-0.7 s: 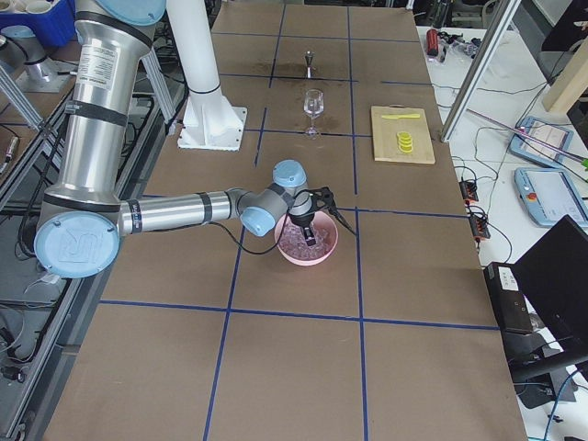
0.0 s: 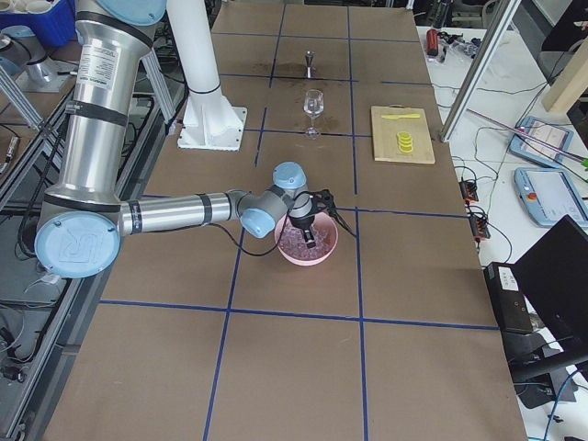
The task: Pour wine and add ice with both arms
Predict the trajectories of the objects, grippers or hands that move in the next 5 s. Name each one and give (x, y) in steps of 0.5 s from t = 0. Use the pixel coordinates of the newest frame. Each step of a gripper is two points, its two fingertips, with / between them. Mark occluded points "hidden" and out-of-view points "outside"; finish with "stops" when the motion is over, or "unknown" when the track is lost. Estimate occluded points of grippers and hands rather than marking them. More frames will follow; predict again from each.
clear ice cube: (311, 246) (318, 224) (325, 202) (332, 180) (329, 140) (324, 108) (318, 101) (312, 95) (313, 101) (314, 107) (314, 109)
robot's right gripper: (307, 233)/(311, 247) (308, 236)/(311, 242) (313, 217)/(315, 224) (329, 176)/(331, 182) (332, 131)/(334, 137) (323, 99)/(324, 104) (315, 90)/(315, 95) (313, 92)/(313, 96) (312, 89)/(312, 98) (313, 83)/(314, 98) (331, 96)/(335, 111)

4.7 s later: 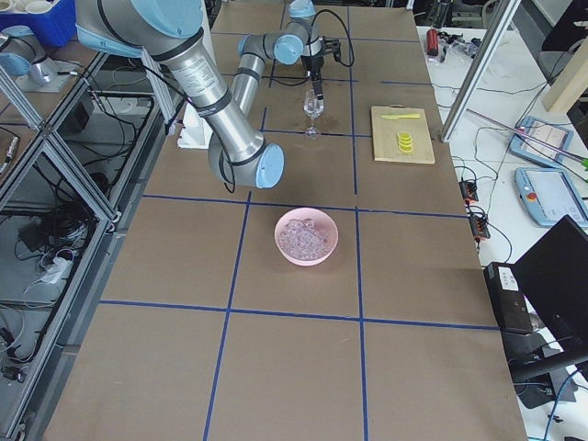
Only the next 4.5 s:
robot's right gripper: (319, 86)/(321, 101) (339, 109)/(345, 125) (346, 162)/(357, 180) (323, 234)/(333, 260) (289, 281)/(294, 313) (279, 294)/(282, 327) (282, 299)/(283, 332) (290, 287)/(292, 320) (297, 284)/(298, 317) (297, 284)/(299, 316)

